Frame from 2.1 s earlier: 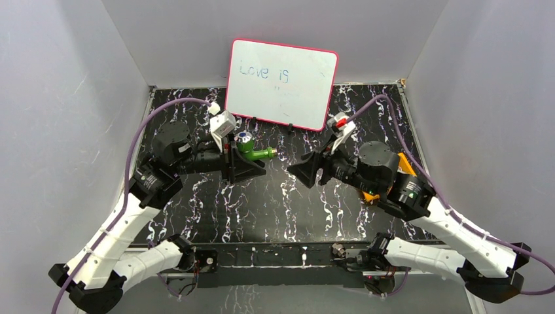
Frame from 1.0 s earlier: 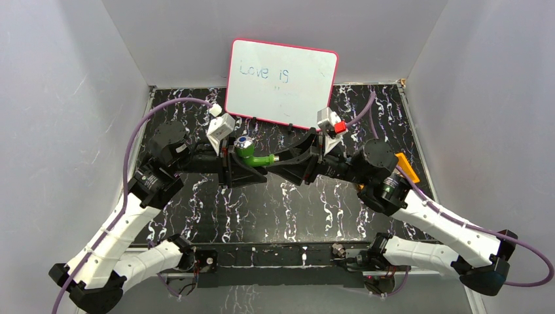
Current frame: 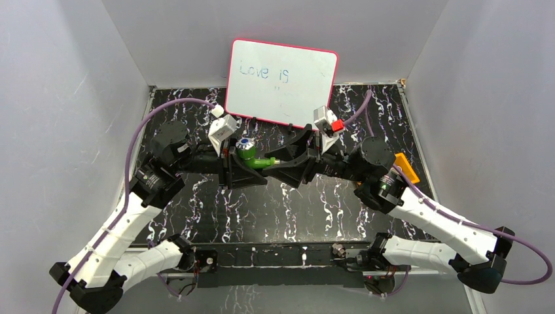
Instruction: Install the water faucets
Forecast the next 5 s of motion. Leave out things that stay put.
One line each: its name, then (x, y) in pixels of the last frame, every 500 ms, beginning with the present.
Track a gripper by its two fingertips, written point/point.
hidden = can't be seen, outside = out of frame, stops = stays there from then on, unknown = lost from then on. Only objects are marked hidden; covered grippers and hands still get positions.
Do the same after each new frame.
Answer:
robot's right gripper: (262, 168)/(265, 153) (261, 165)/(263, 156) (259, 160)/(259, 152) (256, 160)/(256, 152) (256, 161)/(257, 153) (266, 157)/(272, 141) (276, 158)/(279, 151) (274, 162)/(275, 156) (293, 157)/(303, 153) (313, 209)/(335, 208) (329, 243)/(351, 237)

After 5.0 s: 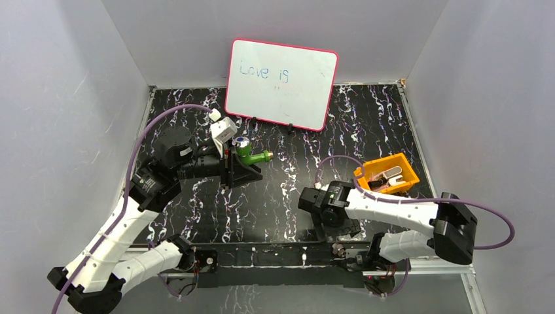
silver hex pipe fitting: (338, 251) (338, 251) (340, 252) hidden (294, 210) (291, 211) (290, 214) hidden hidden hidden hidden
robot's right gripper: (328, 242)/(351, 236) (334, 252)/(349, 246) (336, 253)/(347, 248) (300, 221)/(312, 217) (289, 208)/(298, 203) (284, 209)/(293, 204) (285, 215)/(293, 210) (287, 216)/(298, 211) (291, 213)/(304, 207) (289, 212)/(305, 208) (291, 216)/(308, 215)

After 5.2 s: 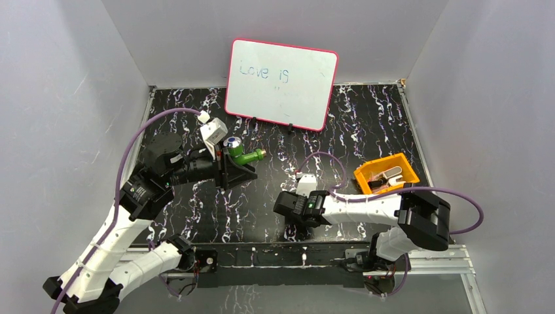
silver hex pipe fitting: hidden hidden hidden hidden hidden hidden (292, 186) (295, 183) (295, 181) (291, 175) (289, 173)
robot's left gripper: (255, 171)/(257, 174) (255, 171)/(257, 175) (254, 172)/(255, 176) (253, 173)/(255, 176) (253, 173)/(255, 176) (255, 172)/(257, 176) (259, 170)/(261, 173) (262, 169)/(263, 172) (263, 173)/(263, 178) (260, 181)/(258, 186) (262, 181)/(261, 186)
robot's right gripper: (291, 217)/(308, 218) (291, 217)/(307, 218) (291, 218)/(305, 218) (291, 219)/(305, 219) (293, 220)/(304, 221) (285, 203)/(297, 202) (286, 189)/(295, 183) (285, 188)/(291, 174) (285, 187)/(289, 168) (279, 182)/(282, 161) (277, 180)/(279, 160)

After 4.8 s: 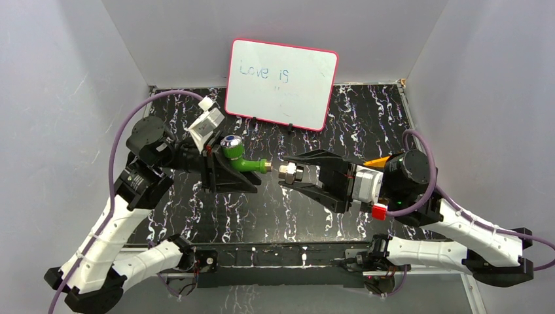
green faucet with chrome knob: (242, 158) (245, 157) (245, 160) (245, 162) (245, 162) (245, 160) (243, 158) (244, 155) (242, 157) (240, 161) (237, 170)
silver hex pipe fitting: (290, 173) (286, 173) (283, 173) (282, 174) (282, 173) (282, 168) (281, 163) (281, 158) (280, 158) (278, 160) (279, 167)
robot's right gripper: (280, 180)/(283, 159) (276, 180)/(278, 160) (273, 180)/(275, 160) (272, 182)/(274, 162) (270, 181)/(272, 161) (268, 179)/(271, 160) (267, 174)/(270, 159) (268, 164)/(272, 155) (267, 162)/(270, 157) (267, 166)/(270, 161) (270, 173)/(272, 168)

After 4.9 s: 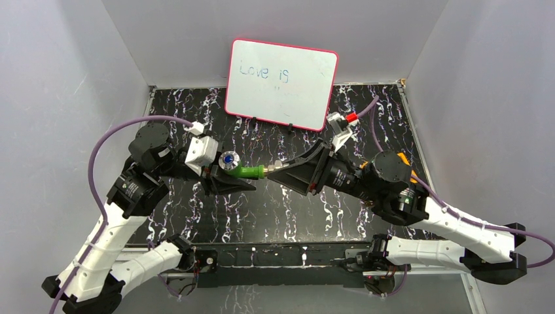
green faucet with chrome knob: (238, 168) (231, 178) (233, 169) (241, 162) (245, 163) (246, 163) (247, 162) (247, 161) (246, 163) (239, 162) (229, 160)
silver hex pipe fitting: (276, 167) (293, 167) hidden (285, 172) (278, 160) hidden hidden hidden hidden hidden hidden
robot's left gripper: (258, 180)/(256, 187) (253, 185)/(251, 192) (251, 178)/(251, 185) (256, 177)/(256, 182) (258, 178)/(259, 183) (257, 178)/(257, 184) (254, 175)/(256, 179) (253, 173)/(255, 178) (251, 176)/(253, 181) (239, 170)/(242, 174) (236, 169)/(239, 173)
robot's right gripper: (268, 171)/(271, 167) (285, 173)/(289, 169) (280, 180)/(291, 175) (277, 181)/(287, 174) (271, 159)/(281, 153) (263, 159)/(274, 154) (263, 157)/(275, 153) (262, 157)/(275, 153) (279, 160)/(292, 157) (291, 197)/(302, 193) (287, 217)/(297, 213)

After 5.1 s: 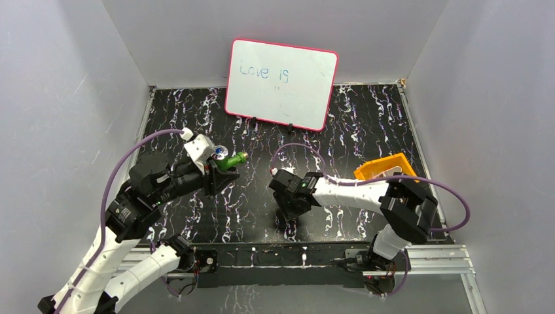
green faucet with chrome knob: (228, 160) (231, 159) (232, 159) (232, 159) (232, 160) (233, 160) (242, 156) (248, 155) (248, 157) stops
silver hex pipe fitting: hidden hidden hidden hidden hidden hidden (291, 182) (290, 179) (288, 174) (286, 170) (284, 169)
robot's left gripper: (237, 169)/(240, 173) (239, 169)/(242, 173) (240, 170)/(243, 174) (239, 170)/(242, 174) (239, 170)/(242, 174) (239, 170)/(242, 174) (253, 171)/(255, 174) (260, 169)/(262, 173) (263, 176)/(263, 181) (262, 182)/(261, 187) (261, 182)/(260, 187)
robot's right gripper: (287, 218)/(297, 214) (286, 220)/(296, 215) (286, 221)/(298, 215) (287, 220)/(300, 214) (287, 220)/(300, 214) (288, 220)/(299, 215) (281, 193)/(291, 187) (288, 171)/(295, 160) (288, 178)/(291, 159) (280, 176)/(282, 156) (278, 179)/(279, 159)

